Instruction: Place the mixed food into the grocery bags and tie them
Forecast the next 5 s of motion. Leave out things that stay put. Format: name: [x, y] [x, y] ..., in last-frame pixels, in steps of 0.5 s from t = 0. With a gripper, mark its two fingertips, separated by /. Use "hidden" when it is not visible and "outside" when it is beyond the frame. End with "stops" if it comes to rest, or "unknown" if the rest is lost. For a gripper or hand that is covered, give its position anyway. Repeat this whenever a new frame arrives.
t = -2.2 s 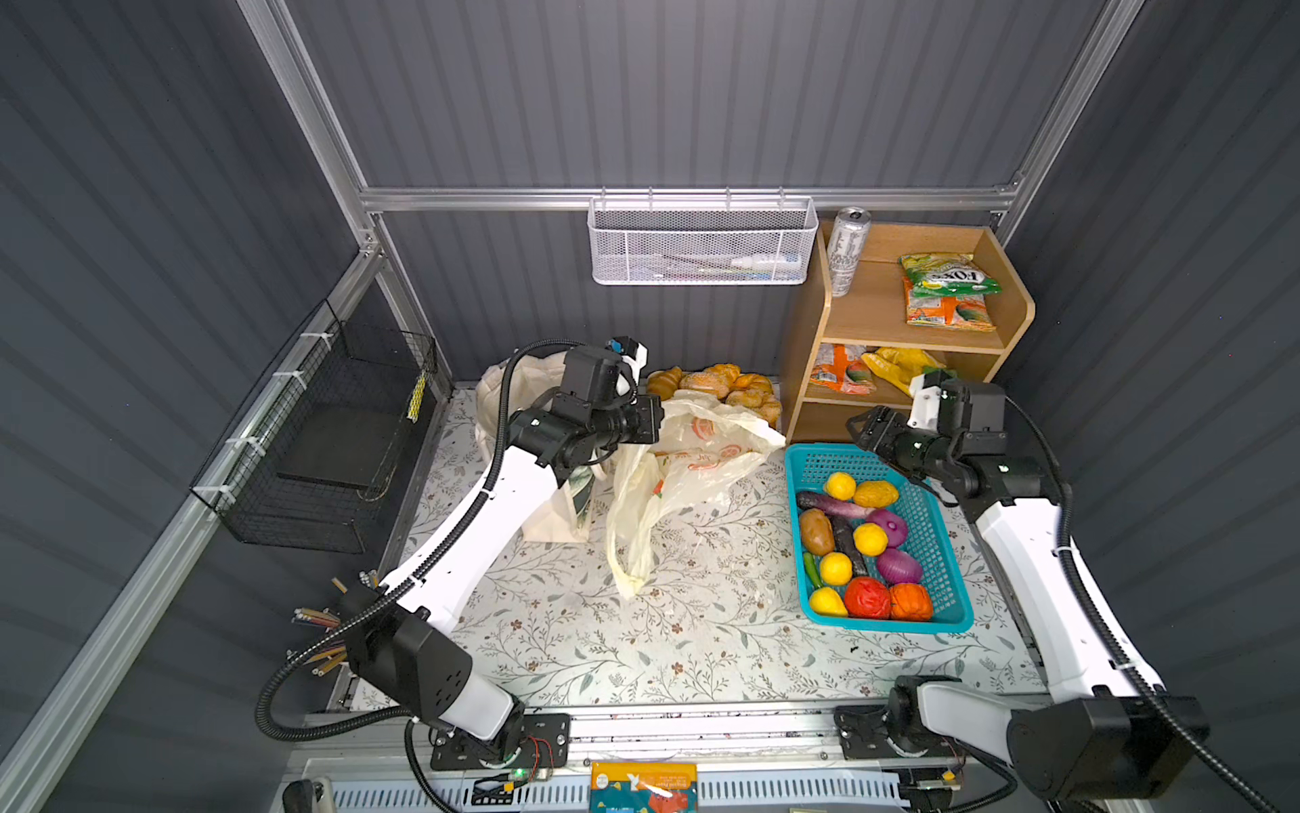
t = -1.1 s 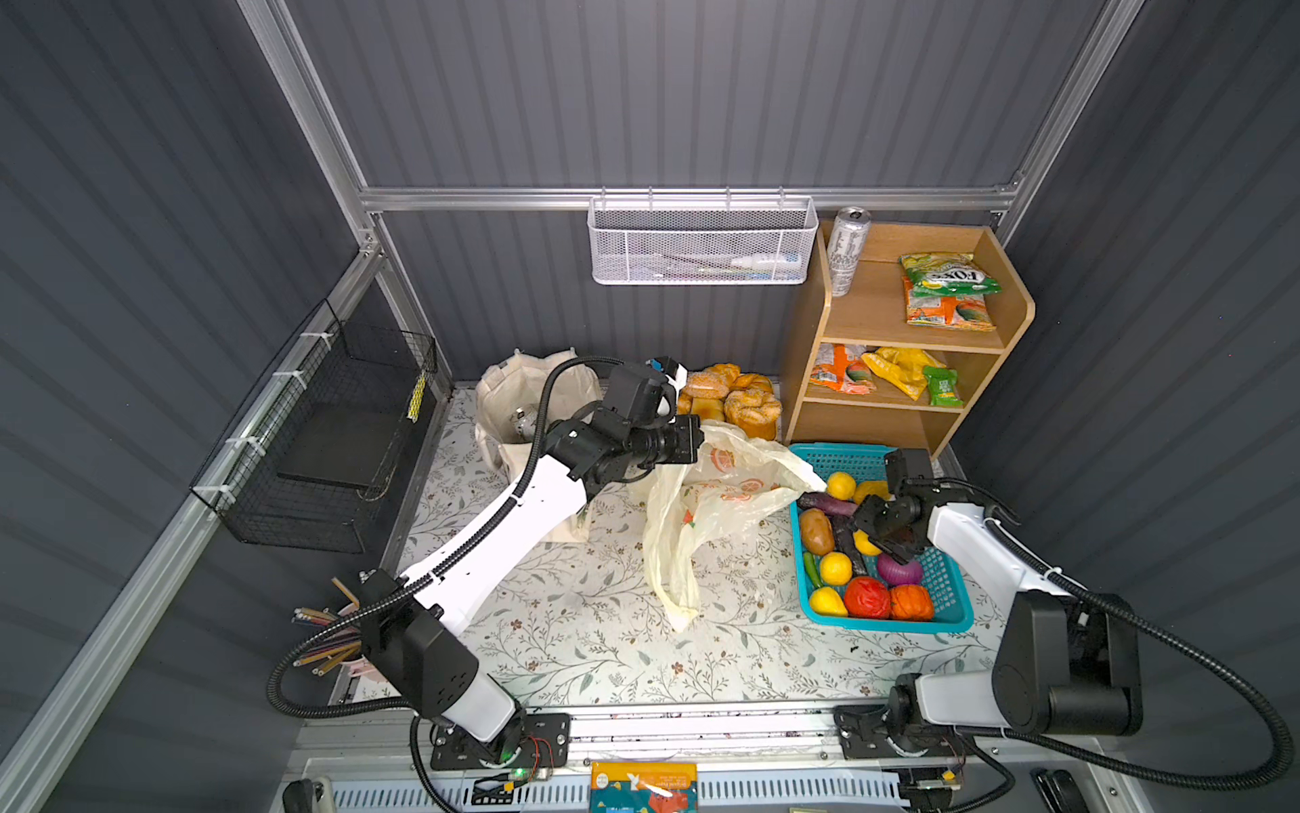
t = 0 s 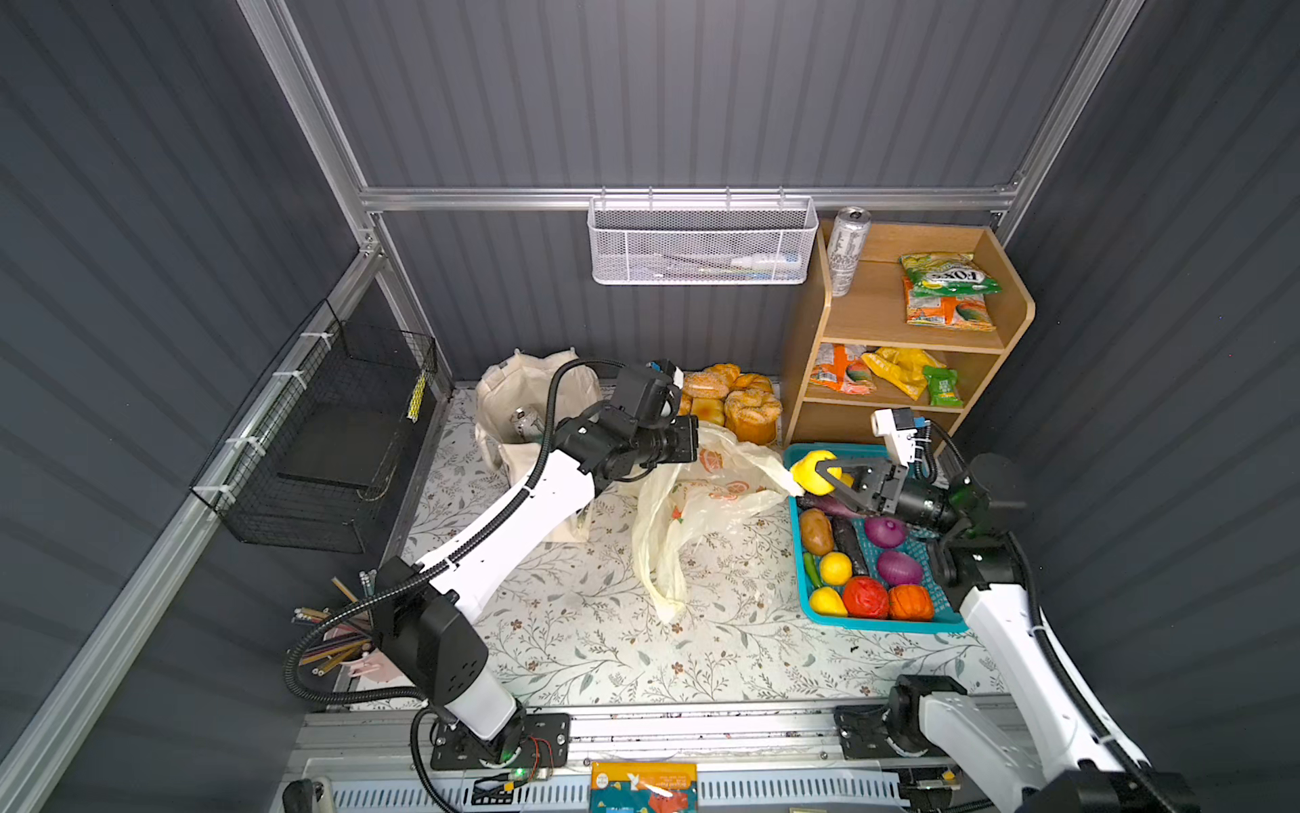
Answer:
cream plastic bag with orange print: [707, 498] [682, 496] [692, 507] [696, 510] [703, 515] [704, 513] [698, 518] stops
yellow lemon: [815, 472] [771, 513] [732, 473] hidden hidden hidden hidden hidden hidden hidden hidden
small round yellow fruit: [841, 486] hidden hidden hidden [841, 486] [841, 486] [841, 486] [841, 486] [842, 481] [844, 458] [772, 475]
robot's right gripper: [817, 467]/[812, 472] [781, 517]/[766, 509] [726, 473]/[730, 474] [685, 462]/[705, 466] [732, 463]/[756, 465] [845, 451]/[872, 471] [843, 470]/[876, 487] [825, 471]/[857, 484] [824, 482]/[850, 492] [844, 447]/[865, 460] [767, 474]/[785, 478]

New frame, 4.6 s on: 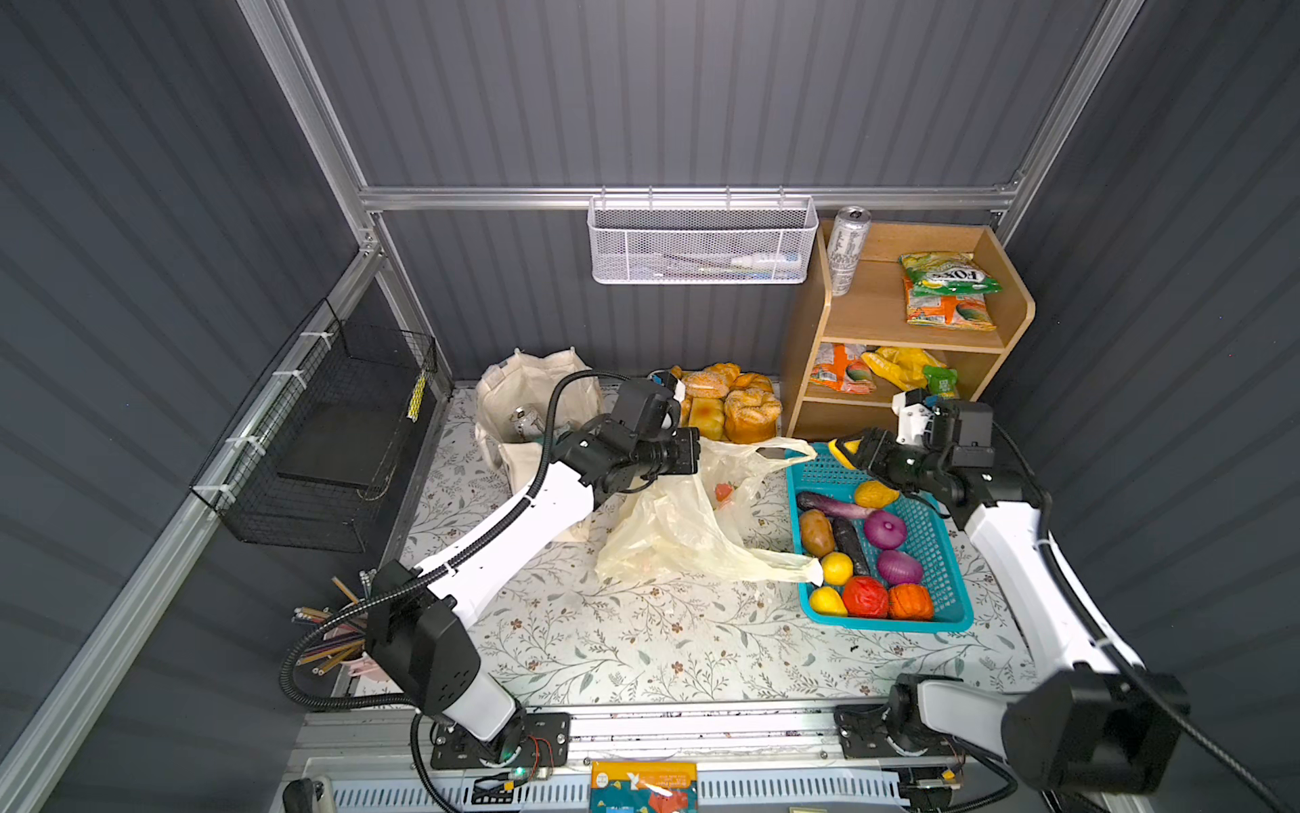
cream plastic bag with orange print: [691, 520] [691, 520] [687, 522] [685, 518] [682, 513] [672, 499] [668, 488] [682, 487] [717, 484] [709, 496] [702, 507]
small round yellow fruit: [845, 451] [745, 484] hidden hidden hidden hidden hidden hidden hidden hidden hidden
robot's left gripper: [699, 451]/[700, 451] [701, 451]/[702, 451] [702, 450]/[702, 450] [702, 449]/[703, 449] [703, 450]/[704, 450] [690, 433]/[713, 433] [601, 389]/[655, 401] [682, 444]/[732, 468] [723, 420]/[740, 425] [698, 418]/[698, 419] [727, 436]/[727, 436]
robot's right gripper: [838, 444]/[857, 456] [737, 478]/[756, 483] [718, 461]/[746, 468] [779, 533]/[809, 535] [780, 579]/[788, 581] [780, 536]/[781, 536] [744, 432]/[745, 433] [742, 413]/[743, 413] [736, 418]/[736, 419] [775, 392]/[794, 380] [688, 452]/[712, 409]

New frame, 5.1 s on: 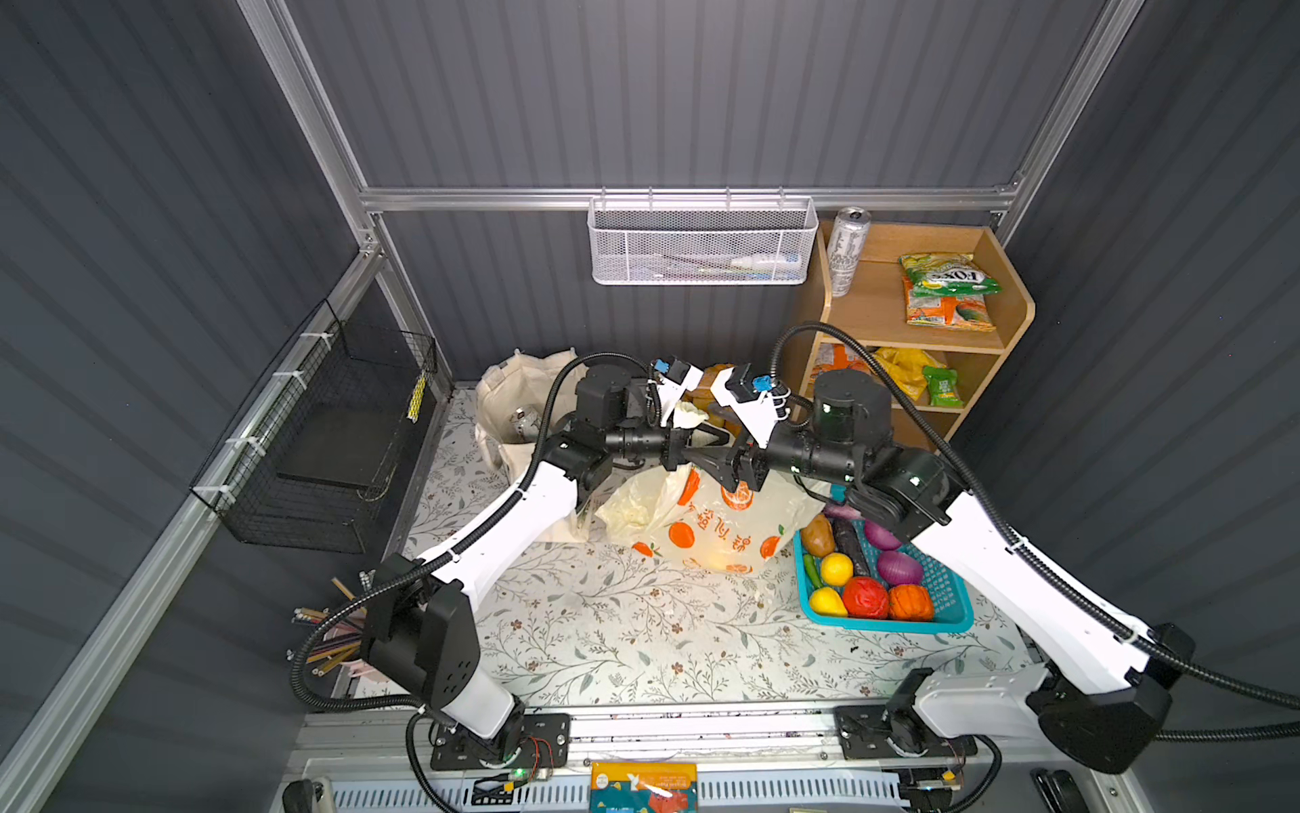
cream plastic bag with orange print: [701, 508] [705, 494] [717, 486] [717, 487] [715, 484] [717, 474] [705, 474] [699, 478] [700, 481] [705, 470] [715, 466]
robot's left gripper: [727, 438]/[728, 438] [728, 442]/[729, 442] [666, 417]/[700, 439] [687, 395]/[725, 432] [721, 401]/[736, 416] [721, 403]/[745, 422] [731, 404]/[732, 404] [695, 427]/[696, 427] [695, 436]/[696, 436] [694, 436]/[694, 437] [677, 416]/[678, 416]
robot's right gripper: [684, 451]/[708, 408] [672, 425]/[691, 389] [702, 379]/[703, 377] [713, 375]/[715, 374] [712, 377]/[714, 377] [712, 376]/[713, 375] [709, 377]/[718, 372] [848, 381]/[881, 390] [801, 413]/[828, 426] [802, 385]/[804, 386] [772, 393]/[774, 393]

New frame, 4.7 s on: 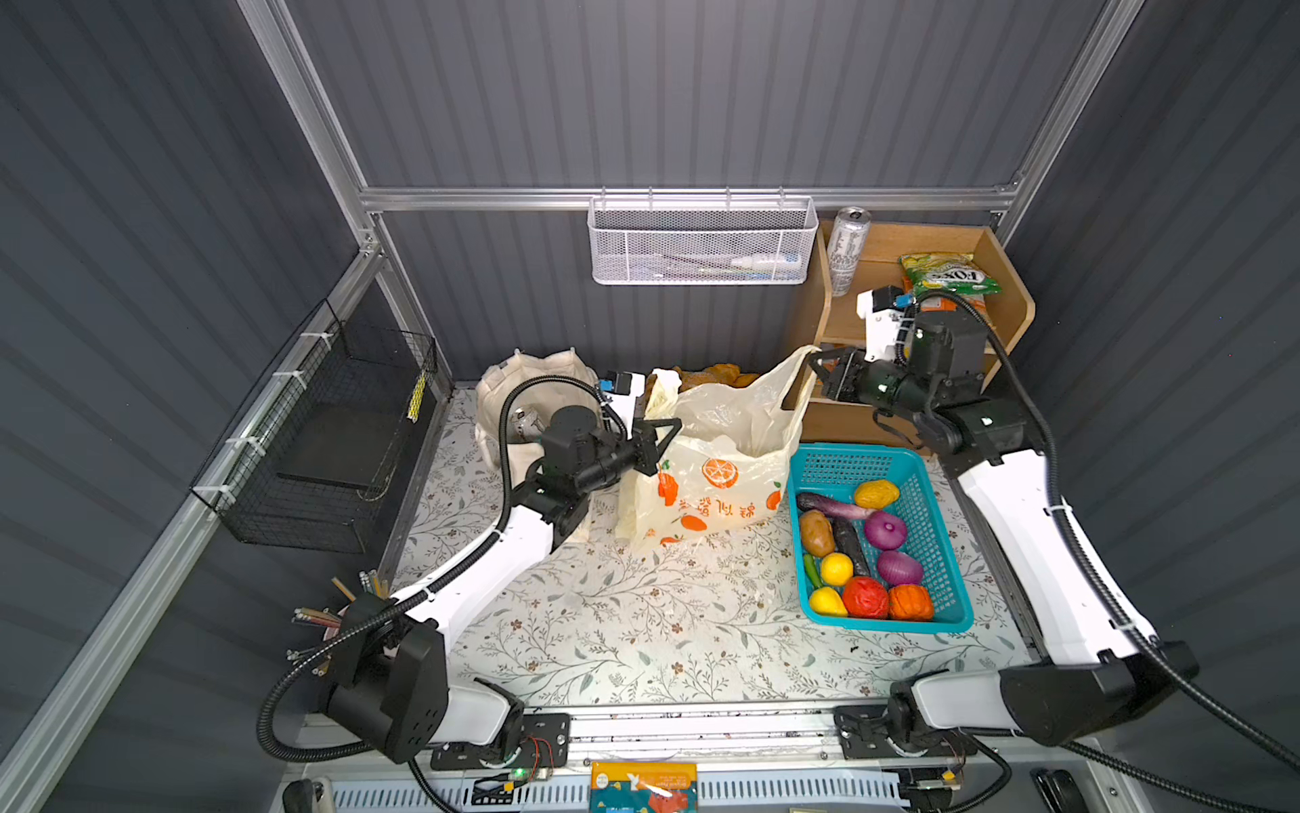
cream plastic bag with orange print: [711, 461] [717, 470] [722, 478] [710, 489] [702, 502] [700, 506] [700, 502] [697, 496] [695, 487] stops
robot's left gripper: [681, 424]/[682, 424] [679, 421]/[680, 421] [697, 432]/[697, 432] [691, 443]/[692, 443] [713, 449]/[713, 449] [715, 457]/[719, 462] [715, 451]/[719, 460] [719, 448]/[721, 452] stops
robot's right gripper: [809, 360]/[811, 360] [774, 421]/[775, 420] [777, 389]/[779, 388] [744, 441]/[746, 440] [694, 426]/[695, 425] [701, 424]/[702, 423] [698, 428]/[699, 427] [689, 424]/[690, 423] [702, 435]/[719, 423] [724, 377]/[743, 375] [706, 365]/[720, 369]

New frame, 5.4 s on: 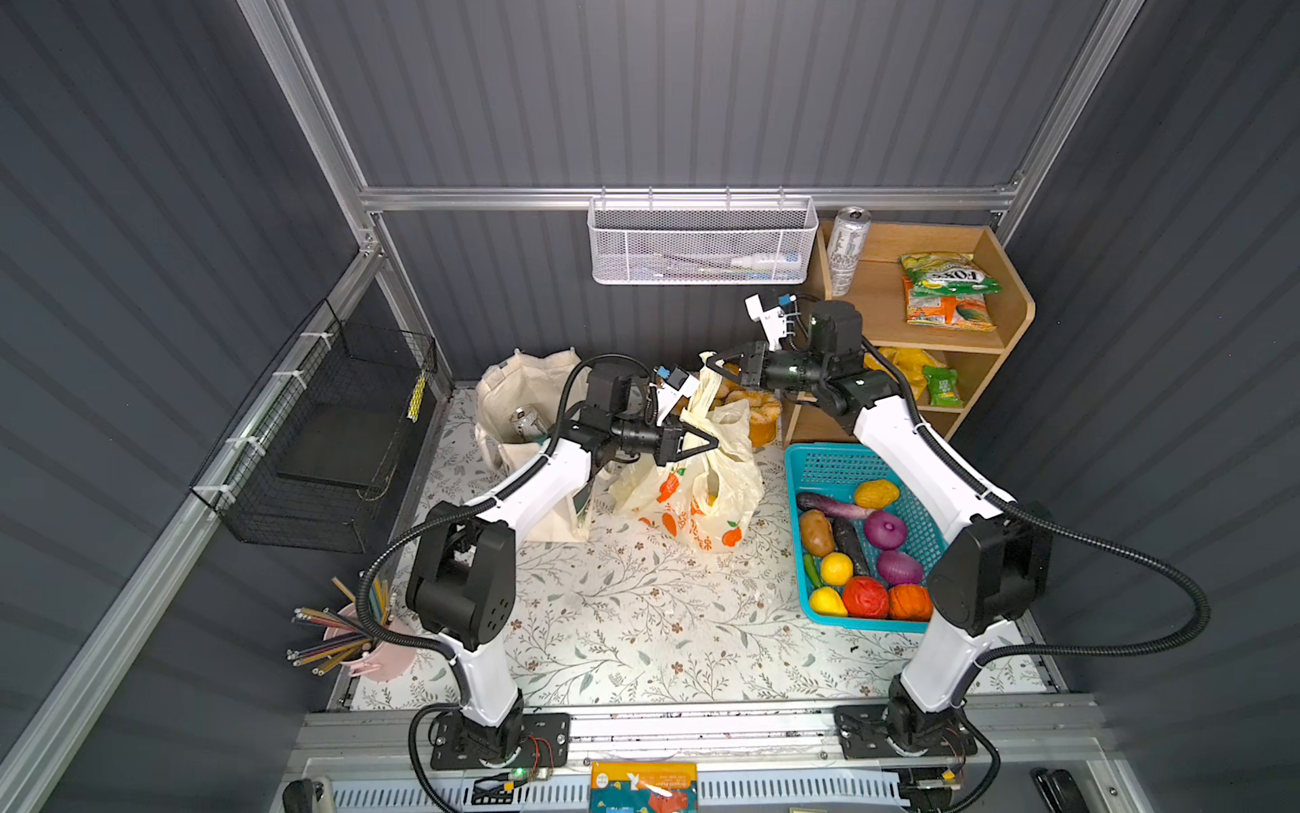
robot's left gripper: [717, 444]/[718, 444] [709, 439]/[710, 439] [710, 433]/[710, 433] [698, 443]/[703, 446] [690, 469]/[697, 474] [691, 455]/[699, 460] [693, 445]/[694, 445] [691, 439]/[691, 439] [695, 448]/[695, 448] [694, 435]/[694, 436] [691, 428]/[692, 429]
robot's right gripper: [707, 363]/[707, 363] [736, 419]/[737, 420] [709, 458]/[711, 458] [711, 459]/[712, 460] [706, 464]/[707, 464] [696, 469]/[697, 469] [695, 473]/[696, 473] [727, 457]/[743, 468] [694, 439]/[708, 463] [677, 408]/[694, 438] [697, 378]/[731, 382]

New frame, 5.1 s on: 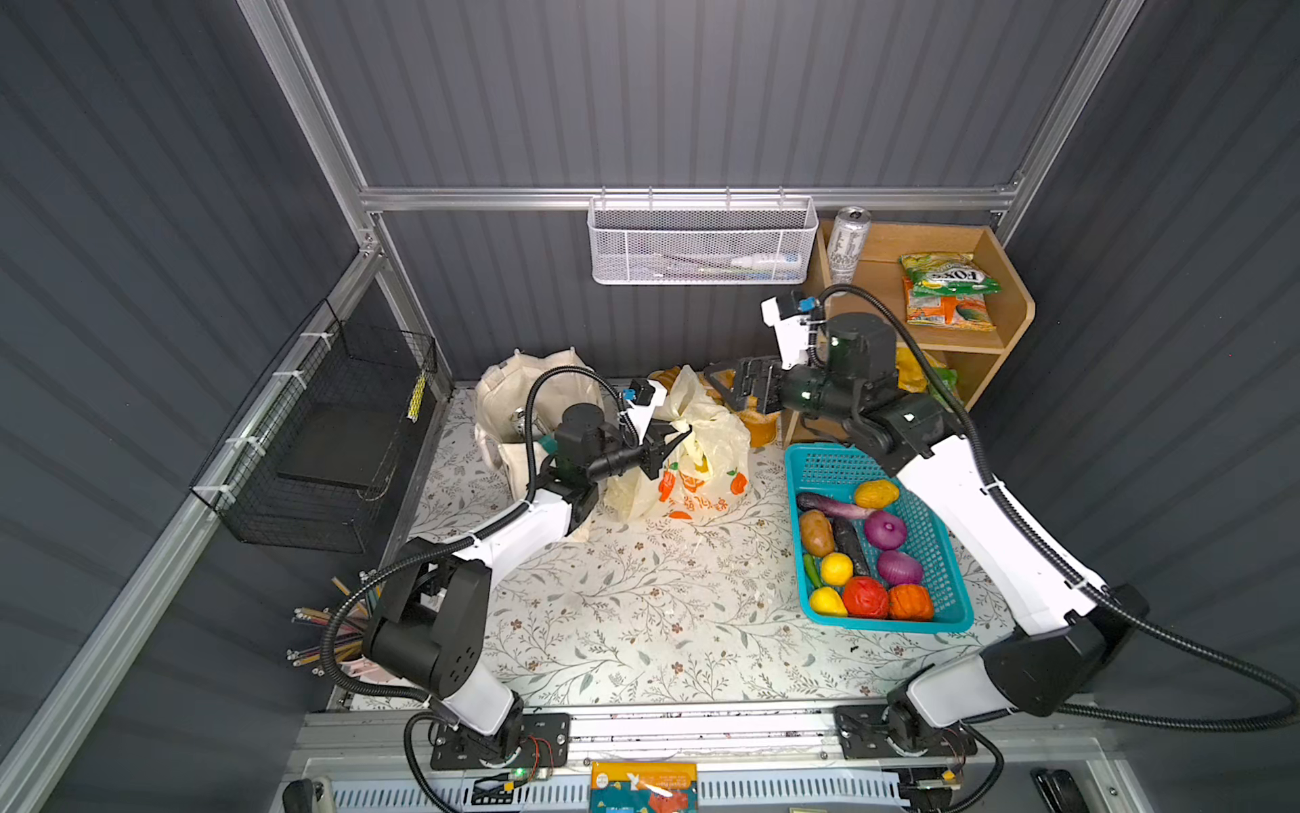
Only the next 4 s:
robot's left gripper: [692, 428]/[692, 429] [692, 424]/[693, 424] [692, 425]/[693, 426] [693, 427]/[694, 427] [696, 430]/[697, 430] [698, 435]/[698, 435] [700, 438]/[700, 439] [699, 442]/[701, 445] [682, 456]/[691, 466]
robot's right gripper: [706, 373]/[746, 368] [703, 420]/[719, 451] [681, 419]/[695, 449] [668, 409]/[684, 440] [668, 398]/[681, 427] [672, 405]/[682, 426] [678, 415]/[685, 428] [687, 422]/[688, 423] [696, 418]/[697, 419]

